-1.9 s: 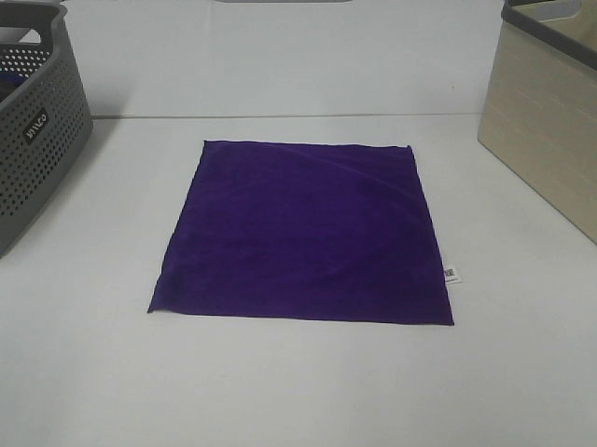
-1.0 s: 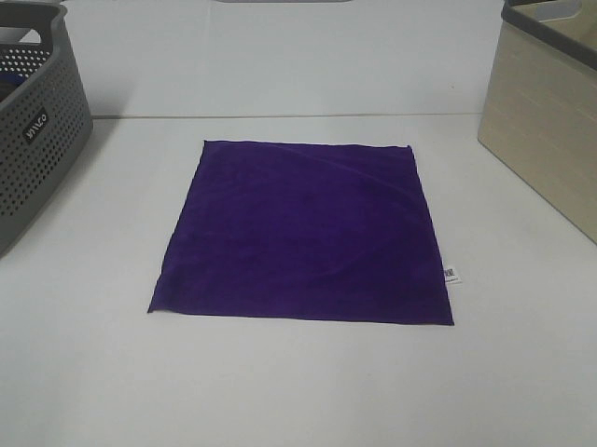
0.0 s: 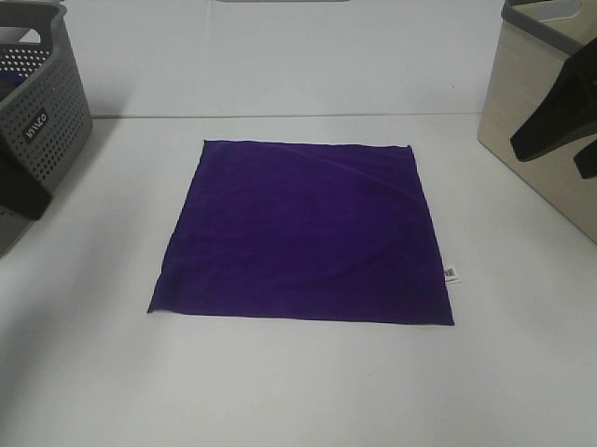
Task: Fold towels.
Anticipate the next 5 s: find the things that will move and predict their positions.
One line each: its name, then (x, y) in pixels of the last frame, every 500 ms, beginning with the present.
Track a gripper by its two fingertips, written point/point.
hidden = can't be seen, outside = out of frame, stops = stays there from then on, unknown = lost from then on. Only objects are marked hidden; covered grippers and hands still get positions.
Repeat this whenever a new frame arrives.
purple towel: (303, 235) (303, 235) (303, 235) (303, 235) (303, 235) (302, 235) (308, 234) (315, 233) (318, 209) (315, 180) (313, 171)
left gripper: (44, 210)/(0, 228) (88, 230)/(37, 246) (133, 251)/(74, 264) (174, 270)/(108, 281) (175, 270)/(108, 281) (212, 272)/(145, 280) (240, 281)/(202, 285) (249, 291)/(241, 293) (253, 259)/(245, 261) (254, 184)/(247, 185) (262, 157)/(254, 158)
right gripper: (516, 152)/(580, 170) (499, 185)/(563, 208) (482, 218)/(546, 245) (464, 249)/(527, 281) (451, 250)/(510, 290) (400, 255)/(457, 295) (387, 278)/(421, 297) (395, 298)/(406, 297) (397, 245)/(406, 244) (391, 161)/(398, 161) (386, 133)/(394, 133)

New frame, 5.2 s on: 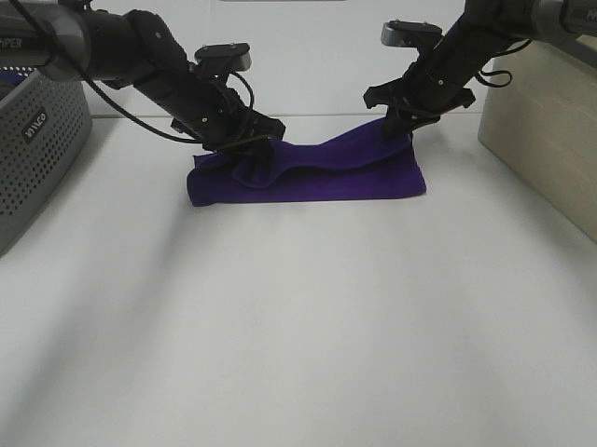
purple towel: (312, 171) (309, 173) (308, 174) (308, 174) (312, 174) (296, 173) (257, 173) (275, 174) (288, 175) stops
left gripper: (267, 157)/(259, 158) (249, 155)/(203, 147) (236, 160)/(182, 158) (227, 168)/(178, 179) (233, 175)/(205, 184) (222, 169)/(214, 172) (197, 145)/(186, 148) (266, 143)/(242, 146) (324, 139)/(287, 141) (300, 115)/(252, 112) (172, 64)/(115, 54)
right gripper: (385, 133)/(394, 133) (387, 128)/(431, 123) (396, 111)/(455, 105) (407, 89)/(470, 84) (410, 81)/(476, 76) (411, 72)/(478, 69) (411, 47)/(480, 48) (406, 28)/(475, 34) (403, 14)/(472, 23) outside outside

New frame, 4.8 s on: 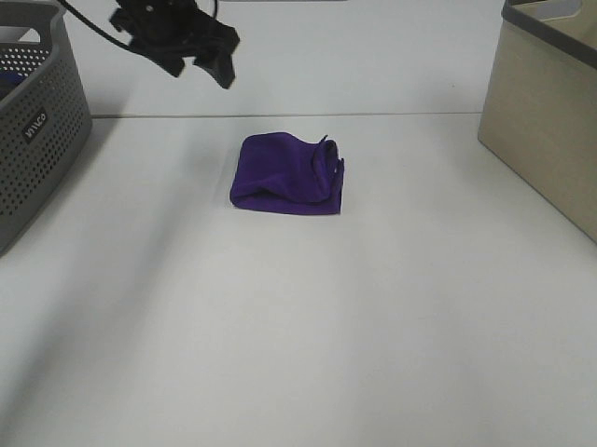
purple towel: (287, 175) (287, 175) (287, 175) (287, 175) (287, 176) (287, 176) (289, 176) (297, 175) (303, 174) stops
left gripper: (228, 85)/(176, 74) (88, 32)/(23, 26) (82, 28)/(17, 22) (85, 27)/(21, 22) (85, 28)/(22, 23) (88, 36)/(26, 30) (90, 40)/(28, 34) (90, 40)/(28, 34) (67, 19)/(12, 14) outside outside
right gripper: outside (272, 104)/(279, 112) (283, 141)/(289, 147) (296, 176)/(301, 182) (318, 171)/(325, 178) (300, 176)/(307, 182) (299, 186)/(305, 192) (313, 186)/(320, 192) (361, 110)/(393, 97) outside outside

